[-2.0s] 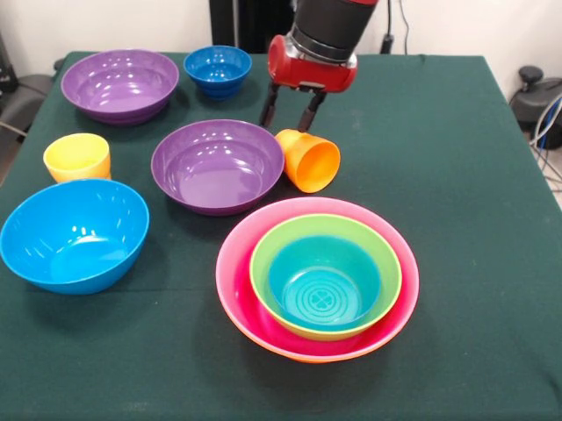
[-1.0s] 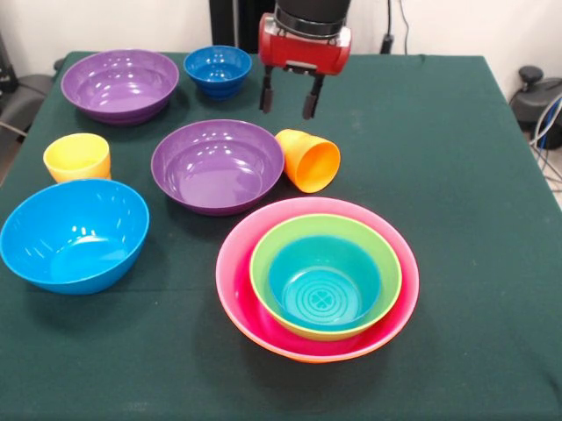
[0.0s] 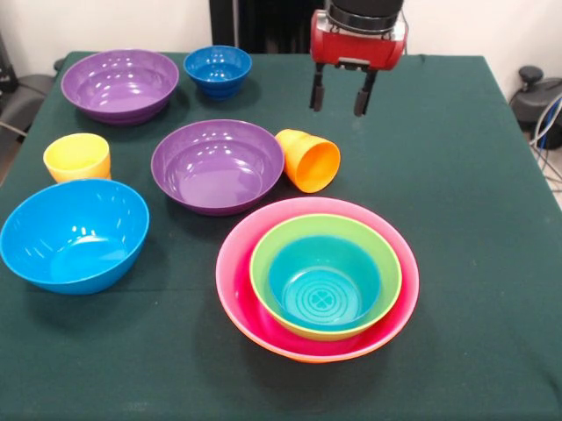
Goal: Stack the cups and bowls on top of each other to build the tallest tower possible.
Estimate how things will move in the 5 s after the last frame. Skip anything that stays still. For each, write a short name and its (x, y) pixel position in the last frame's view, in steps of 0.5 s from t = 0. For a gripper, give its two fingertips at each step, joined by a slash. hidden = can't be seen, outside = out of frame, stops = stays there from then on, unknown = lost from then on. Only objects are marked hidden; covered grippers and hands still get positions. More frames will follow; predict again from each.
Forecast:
gripper: (358, 115)/(325, 111) (349, 122)/(317, 118) (334, 122)/(302, 116) (329, 126)/(297, 120) (329, 125)/(298, 119) (332, 117)/(300, 112) (330, 115)/(299, 110) (333, 116)/(302, 111) (346, 119)/(314, 115) (352, 123)/(320, 118) (350, 146)/(317, 142)

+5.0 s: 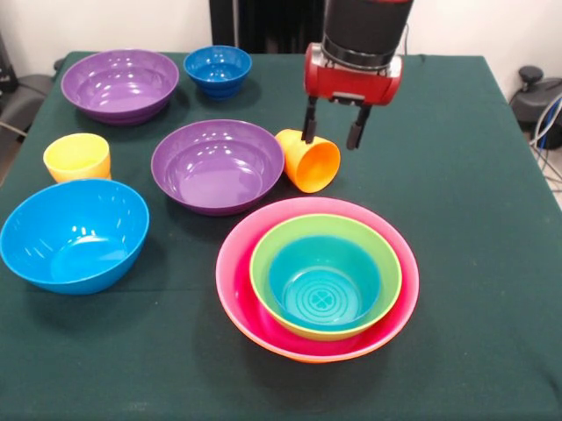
gripper: (350, 145)/(318, 141) (347, 173)/(315, 169) (352, 185)/(320, 180) (354, 184)/(323, 179) (339, 169)/(310, 162) (314, 162)/(288, 151) (279, 170)/(256, 152) (268, 183)/(246, 164) (271, 178)/(248, 159) (276, 157)/(253, 137) (286, 144)/(262, 124)

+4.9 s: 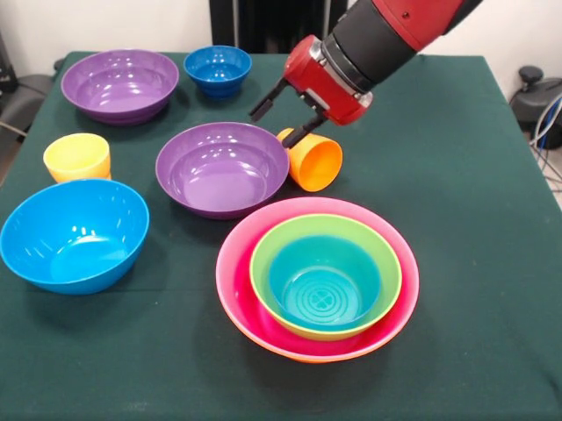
orange cup: (310, 160) (310, 160) (314, 156) (322, 145) (330, 133) (332, 127) stops
gripper: (285, 145)/(260, 124) (297, 145)/(273, 125) (305, 144)/(281, 124) (324, 147)/(300, 128) (342, 145)/(318, 127) (349, 130)/(325, 112) (367, 117)/(342, 100) (370, 114)/(346, 97) (357, 124)/(334, 108) (341, 127)/(318, 112) (317, 126)/(295, 110)

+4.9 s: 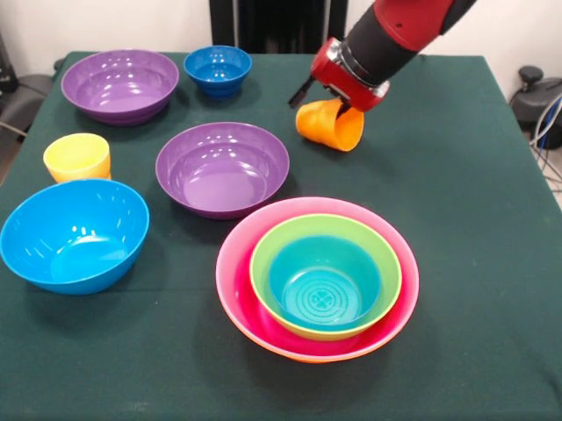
orange cup: (331, 125) (325, 131) (308, 138) (291, 137) (275, 135) (258, 131) (241, 125) (231, 120) stops
shallow purple bowl: (222, 170) (222, 170) (194, 183) (185, 183) (179, 183) stops
large blue bowl: (75, 236) (75, 236) (70, 239) (63, 242) (58, 245) stops
gripper: (319, 127)/(297, 111) (306, 135)/(283, 118) (278, 169)/(252, 155) (265, 163)/(265, 163) (292, 168)/(292, 168) (307, 172)/(284, 162) (308, 170)/(282, 160) (309, 169)/(283, 158) (310, 167)/(284, 156) (310, 164)/(284, 154) (304, 155)/(279, 144)

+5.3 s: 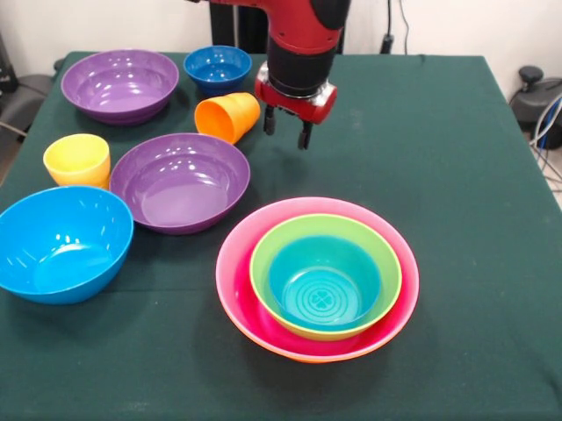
gripper: (300, 147)/(275, 136) (305, 140)/(280, 129) (310, 139)/(284, 130) (307, 140)/(280, 131) (307, 145)/(280, 137) (284, 148)/(258, 140) (273, 153)/(247, 144) (285, 156)/(258, 148) (284, 156)/(258, 149) (277, 161)/(250, 154) (273, 161)/(246, 153)

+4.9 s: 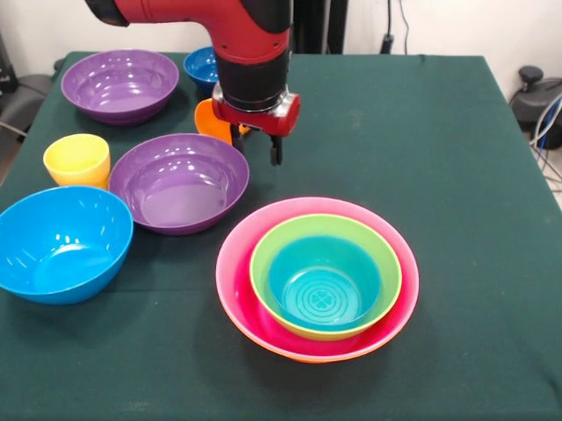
orange cup: (227, 118) (227, 118) (227, 118) (232, 115) (238, 114) stops
gripper: (273, 163)/(246, 155) (269, 151)/(242, 143) (265, 140)/(239, 132) (259, 143)/(233, 135) (251, 152)/(225, 145) (248, 155)/(223, 148) (248, 155)/(222, 147) (234, 151)/(207, 142) (220, 127)/(191, 116) (246, 114)/(215, 104) (281, 132)/(249, 123)

